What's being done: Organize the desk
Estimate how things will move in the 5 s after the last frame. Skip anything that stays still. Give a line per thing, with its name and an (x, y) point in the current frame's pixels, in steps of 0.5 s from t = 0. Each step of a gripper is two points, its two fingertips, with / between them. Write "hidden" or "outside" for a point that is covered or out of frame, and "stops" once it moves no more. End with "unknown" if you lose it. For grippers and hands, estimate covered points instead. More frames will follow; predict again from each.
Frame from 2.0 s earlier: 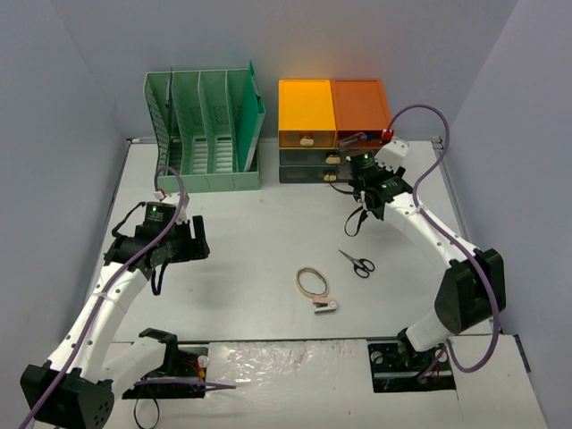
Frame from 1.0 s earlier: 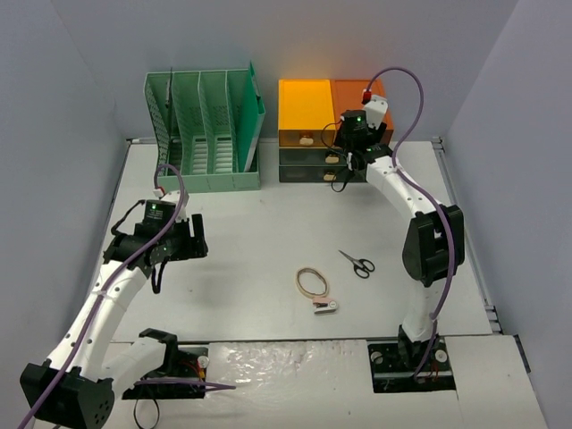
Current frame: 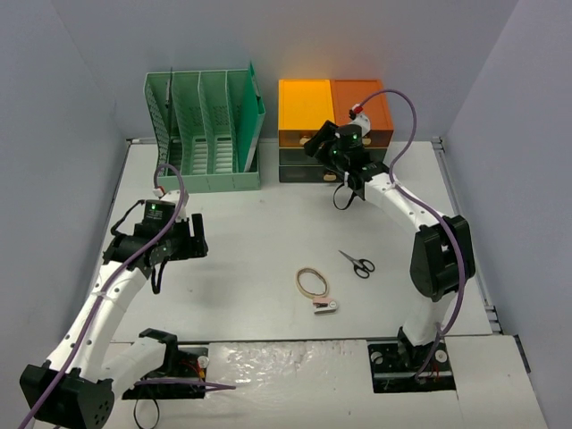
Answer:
translucent drawer of yellow compartment: (307, 127) (307, 127) (307, 127) (307, 127) (307, 127) (307, 128) (308, 140) (309, 151) stops
right gripper: (306, 147)/(338, 169) (299, 145)/(318, 164) (296, 137)/(309, 157) (302, 136)/(306, 149) (303, 139)/(306, 146) (303, 140)/(306, 146) (305, 150)/(307, 157) (307, 162)/(310, 169) (305, 161)/(309, 171) (303, 169)/(320, 193) (314, 190)/(342, 212)

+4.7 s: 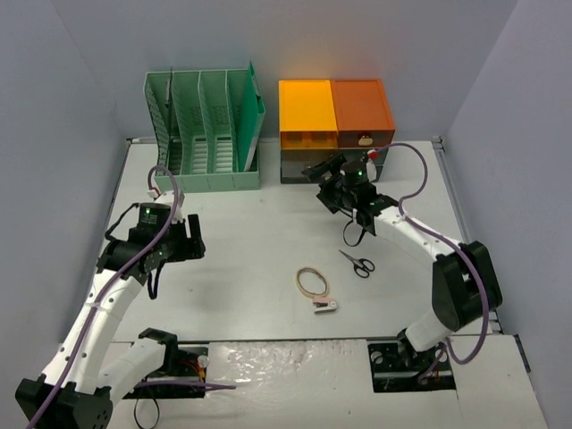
right gripper: (303, 173)/(325, 203) (321, 201)/(353, 218) (337, 232)/(374, 240) (316, 263)/(348, 260) (299, 285)/(331, 275) (293, 295)/(324, 283) (295, 289)/(325, 278) (296, 283)/(327, 273) (299, 287)/(332, 278) (303, 295)/(337, 286) (302, 291)/(326, 286)

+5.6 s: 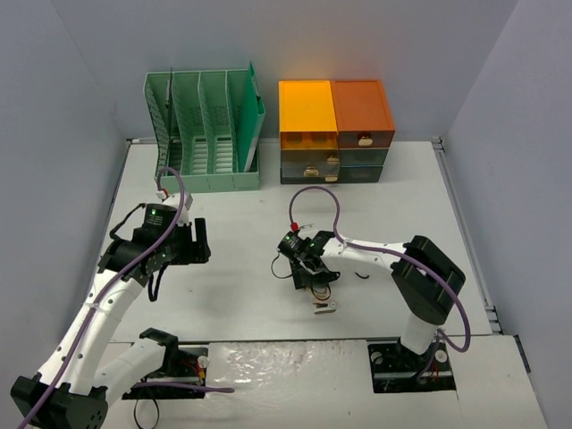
masking tape roll: (316, 285) (305, 256) hidden hidden hidden hidden hidden hidden (311, 148) (311, 148) hidden
left gripper: (210, 252)/(209, 257) (210, 252)/(209, 257) (210, 252)/(209, 257) (210, 252)/(209, 257) (210, 251)/(209, 256) (210, 250)/(209, 256) (209, 250)/(208, 256) (209, 250)/(208, 256) (211, 248)/(211, 253) (219, 229)/(218, 234) (231, 192)/(230, 197)
right gripper: (300, 288)/(314, 285) (289, 264)/(300, 262) (288, 213)/(297, 213) (297, 178)/(305, 179) (306, 143)/(314, 145) (302, 144)/(318, 146) (292, 153)/(328, 156) (287, 159)/(336, 165) (290, 185)/(338, 191) (293, 197)/(337, 200) (295, 174)/(338, 176)

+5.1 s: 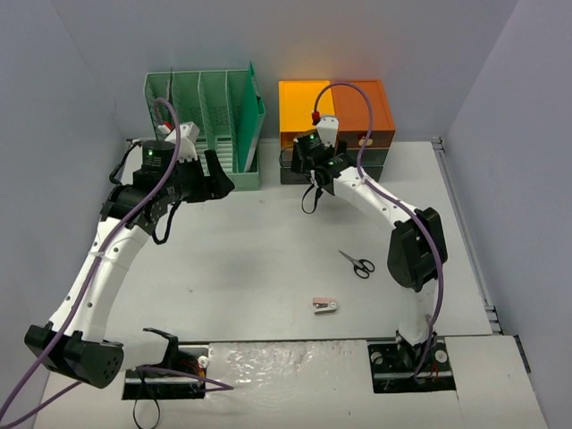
masking tape roll: hidden hidden (314, 145) (320, 143) (326, 139) stops
translucent drawer of yellow compartment: (309, 152) (310, 148) (313, 147) (321, 147) (326, 146) stops
translucent drawer of orange compartment: (365, 128) (365, 128) (368, 128) (375, 130) (381, 128) stops
yellow, orange and green drawer cabinet: (335, 131) (335, 132) (338, 133) (345, 135) (350, 133) stops
left gripper: (233, 184)/(232, 189) (263, 157)/(262, 161) (288, 144)/(287, 149) (301, 134)/(300, 139) (307, 136)/(306, 140) (303, 120)/(302, 124) (310, 127)/(309, 132) (315, 135)/(312, 140) (307, 147)/(303, 151) (315, 138)/(312, 143) (322, 131)/(319, 136)
right gripper: (296, 170)/(338, 172) (297, 159)/(338, 163) (301, 158)/(343, 165) (311, 169)/(354, 177) (341, 163)/(387, 181) (337, 170)/(381, 185) (334, 175)/(378, 187) (330, 180)/(374, 188) (324, 183)/(366, 190) stops

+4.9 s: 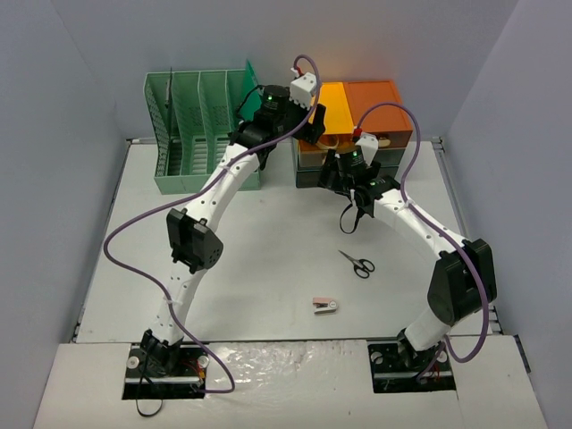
translucent drawer of yellow compartment: (326, 145) (326, 145) (326, 145) (326, 143) (325, 136) (324, 131) stops
left gripper: (323, 131)/(319, 137) (315, 126)/(313, 130) (316, 125)/(314, 129) (316, 129)/(314, 133) (314, 131)/(312, 136) (313, 134)/(312, 138) (312, 132)/(310, 137) (309, 126)/(307, 131) (313, 124)/(312, 128) stops
right gripper: (322, 185)/(365, 191) (322, 185)/(365, 191) (321, 184)/(364, 191) (317, 171)/(359, 178) (313, 156)/(354, 164) (322, 158)/(363, 168) (335, 166)/(370, 183) (332, 166)/(362, 187) (331, 154)/(361, 177) (332, 156)/(362, 179) (337, 159)/(367, 182)

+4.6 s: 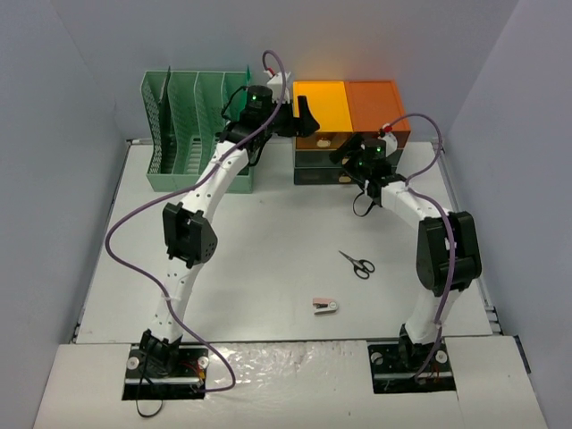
left gripper: (319, 125)/(318, 130) (315, 131)/(314, 135) (314, 139)/(313, 143) (316, 130)/(315, 135) (320, 117)/(319, 122) stops
right gripper: (332, 158)/(362, 181) (338, 160)/(368, 183) (342, 166)/(371, 189) (343, 177)/(373, 200) (344, 180)/(374, 202) (350, 182)/(372, 208) (362, 183)/(367, 216) (345, 167)/(349, 198) (342, 147)/(345, 174) (342, 152)/(345, 171) (342, 156)/(345, 168)

